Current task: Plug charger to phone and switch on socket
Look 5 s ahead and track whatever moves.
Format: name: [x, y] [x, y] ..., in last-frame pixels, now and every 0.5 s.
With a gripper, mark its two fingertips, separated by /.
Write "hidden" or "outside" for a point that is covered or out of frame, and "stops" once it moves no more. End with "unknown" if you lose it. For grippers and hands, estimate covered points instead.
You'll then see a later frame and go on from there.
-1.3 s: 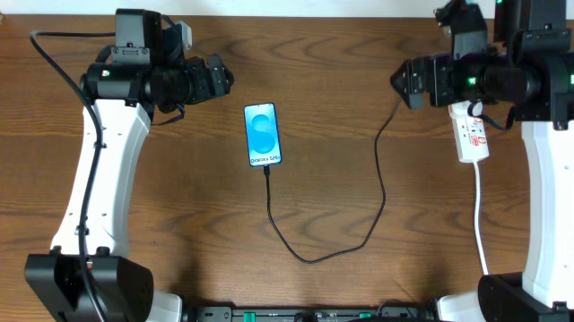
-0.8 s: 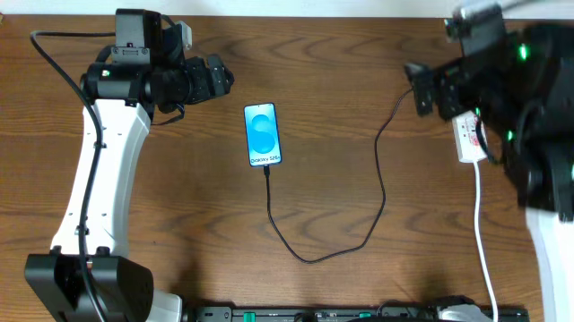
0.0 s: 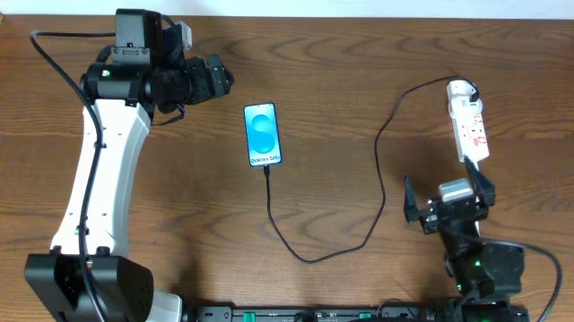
robot's left gripper: [192, 89]/[230, 77] [192, 89]/[230, 77] [192, 89]/[230, 77] [192, 89]/[230, 77] [192, 89]/[230, 77] [186, 89]/[225, 77] [155, 83]/[203, 78] [148, 138]/[196, 137] [151, 173]/[197, 172] [153, 184]/[198, 184] [151, 183]/[197, 183]
robot's right gripper: [409, 174]/[463, 158] [401, 186]/[452, 171] [399, 191]/[448, 177] stops

